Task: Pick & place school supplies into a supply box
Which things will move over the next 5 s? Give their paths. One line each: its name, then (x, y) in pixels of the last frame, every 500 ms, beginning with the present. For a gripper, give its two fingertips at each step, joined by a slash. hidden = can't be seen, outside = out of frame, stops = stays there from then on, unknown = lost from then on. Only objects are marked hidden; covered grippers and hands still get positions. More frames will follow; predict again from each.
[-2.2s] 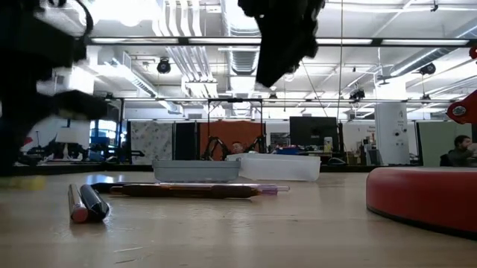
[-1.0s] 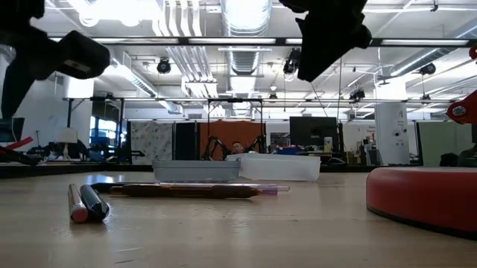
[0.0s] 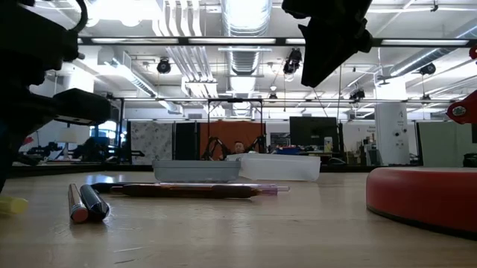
yellow highlighter: (7, 205) (97, 137) (195, 116) hidden hidden hidden hidden hidden hidden hidden hidden
purple mechanical pencil: (222, 188) (222, 188) (222, 188) (222, 188) (222, 188) (222, 188) (222, 188) (222, 188) (224, 188) (235, 185) (246, 183)
thin black pen: (171, 186) (171, 186) (171, 186) (171, 186) (171, 186) (171, 186) (171, 186) (171, 186) (173, 186) (182, 184) (191, 182)
robot's left gripper: outside (34, 119)/(31, 119) (210, 108)/(209, 108) (265, 125)/(262, 126) (251, 115)/(241, 122) (169, 75)/(162, 74) (134, 98)/(127, 97) (130, 104)/(123, 103) (126, 112)/(118, 112) (127, 110)/(120, 110) (133, 106)/(128, 105)
robot's right gripper: (306, 85)/(311, 86) (311, 43)/(316, 45) (312, 44)/(316, 46) (322, 49)/(326, 50) (328, 52)/(332, 54) (291, 103)/(289, 105) (274, 166)/(273, 166) (246, 182)/(250, 178) (251, 209)/(254, 207) (257, 150)/(258, 150) (262, 123)/(262, 123)

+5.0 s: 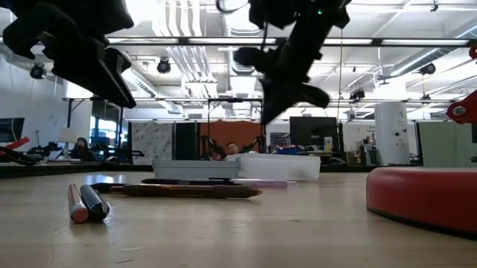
purple mechanical pencil: (246, 183) (243, 183) (243, 183) (243, 183) (253, 179) (291, 115) hidden hidden hidden hidden hidden
thin black pen: (191, 182) (184, 182) (184, 182) (184, 182) (184, 182) (184, 182) (184, 182) (184, 182) (184, 182) (181, 183) (193, 172)
robot's left gripper: (133, 106)/(128, 105) (133, 106)/(128, 105) (132, 107)/(127, 105) (129, 112)/(124, 111) (129, 113)/(124, 113) (129, 113)/(124, 112) (132, 110)/(128, 109) (121, 112)/(110, 111) (157, 150)/(143, 152) (186, 187)/(174, 192) (181, 187)/(180, 188)
robot's right gripper: (262, 123)/(262, 123) (259, 120)/(264, 124) (245, 167)/(253, 167) (255, 205)/(260, 201) (276, 208)/(276, 207) (288, 117)/(289, 118) (278, 164)/(285, 166) (250, 102)/(259, 106) (292, 99)/(306, 103) (299, 98)/(314, 103) (313, 87)/(327, 92)

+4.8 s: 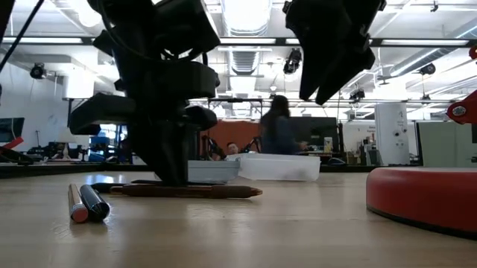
thin black pen: (180, 183) (228, 139) (267, 123) (273, 148) hidden hidden hidden hidden hidden hidden hidden
wooden pencil with eraser: (77, 203) (77, 203) (77, 203) (77, 203) (76, 203) (75, 203) (74, 203) (80, 202) (124, 185) (170, 179) (183, 182)
black pen with white logo: (94, 203) (94, 203) (94, 203) (94, 203) (94, 203) (94, 203) (94, 203) (126, 195) (139, 191) stops
robot's left gripper: (179, 195)/(176, 196) (228, 124)/(227, 124) (264, 116)/(263, 117) (269, 137)/(263, 142) (209, 109)/(197, 109) (77, 152)/(44, 153) (75, 188)/(43, 193) (47, 214)/(43, 214) (66, 128)/(65, 128) (185, 119)/(185, 119) (164, 117)/(164, 117)
robot's right gripper: (304, 99)/(319, 104) (328, 60)/(342, 66) (331, 53)/(345, 60) (334, 56)/(348, 63) (330, 64)/(344, 70) (295, 69)/(307, 77) (287, 84)/(301, 93) (288, 86)/(303, 95) (293, 89)/(307, 97) (302, 77)/(316, 85) (307, 98)/(320, 106)

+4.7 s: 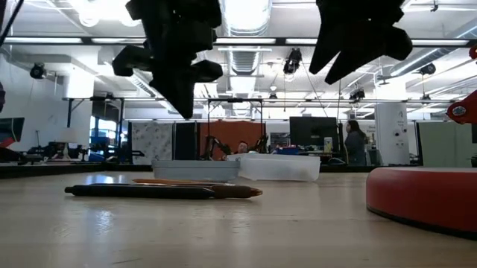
dark ballpoint pen: (153, 188) (153, 188) (153, 188) (153, 188) (153, 188) (153, 188) (147, 189) (141, 190) (134, 191) stops
brown pen: (186, 191) (186, 191) (186, 191) (186, 191) (186, 191) (186, 191) (183, 193) (179, 194) (175, 196) stops
black pen with white logo: (139, 191) (139, 191) (139, 191) (139, 191) (139, 191) (139, 191) (133, 193) (125, 195) (116, 198) stops
robot's left gripper: (187, 116)/(187, 116) (139, 116)/(139, 116) (95, 137)/(88, 133) (99, 144)/(90, 141) (99, 144)/(89, 141) (99, 144)/(89, 141) (117, 108)/(111, 105) (130, 71)/(128, 69) (125, 84)/(123, 83) (122, 90)/(120, 90) (112, 100)/(106, 98)
robot's right gripper: (312, 74)/(326, 83) (264, 107)/(278, 117) (221, 149)/(237, 151) (187, 181)/(209, 183) (217, 211)/(223, 210) (213, 211)/(213, 211) (185, 153)/(185, 153) (272, 120)/(272, 120) (274, 148)/(275, 148) (286, 161)/(290, 161) (259, 128)/(274, 128)

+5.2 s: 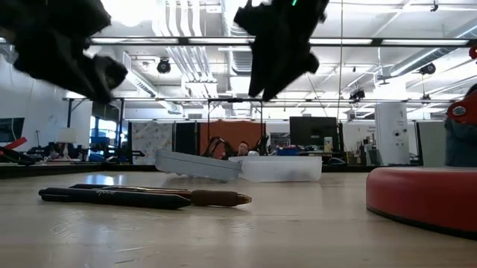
dark ballpoint pen: (133, 191) (133, 191) (133, 191) (191, 142) (226, 113) hidden hidden hidden hidden hidden hidden
brown pen: (174, 197) (174, 197) (174, 197) (174, 197) (174, 197) (174, 197) (174, 197) (174, 197) (174, 197) (179, 194) (185, 191)
robot's left gripper: (109, 103)/(95, 99) (99, 166)/(80, 167) (82, 211)/(77, 212) (134, 143)/(133, 143) (222, 126)/(221, 127) (264, 140)/(260, 143) (223, 119)/(219, 120) (123, 105)/(120, 104) (77, 122)/(71, 121) stops
robot's right gripper: (252, 100)/(264, 103) (273, 93)/(286, 98) (277, 92)/(290, 97) (311, 81)/(323, 82) (309, 70)/(322, 73) (314, 66)/(327, 71) (301, 67)/(310, 72) (235, 107)/(244, 117) (203, 177)/(220, 176) (214, 203)/(229, 199) (220, 206)/(221, 206)

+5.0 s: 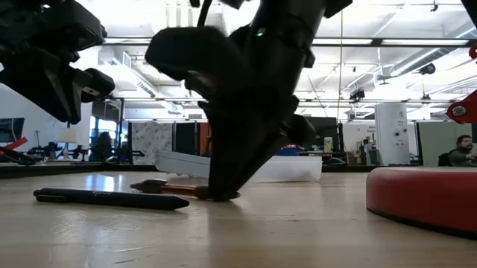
black pen with white logo: (111, 199) (111, 199) (111, 199) (109, 200) (108, 202) (120, 178) (188, 110) (251, 126) (267, 145) hidden hidden
robot's left gripper: (76, 122)/(70, 121) (79, 124)/(74, 123) (86, 117)/(81, 115) (67, 135)/(42, 130) (87, 187)/(57, 190) (66, 251)/(62, 253) (182, 109)/(181, 109) (251, 130)/(250, 130) (249, 149)/(248, 150) (252, 143)/(246, 146) (189, 103)/(191, 101)
robot's right gripper: (220, 206)/(221, 206) (283, 89)/(284, 89) (284, 140)/(286, 141) (270, 121)/(289, 126) (292, 119)/(307, 124) (304, 106)/(317, 110) (320, 82)/(332, 85) (315, 97)/(327, 98) (342, 88)/(353, 86) (344, 91)/(356, 89) (354, 134)/(369, 133)

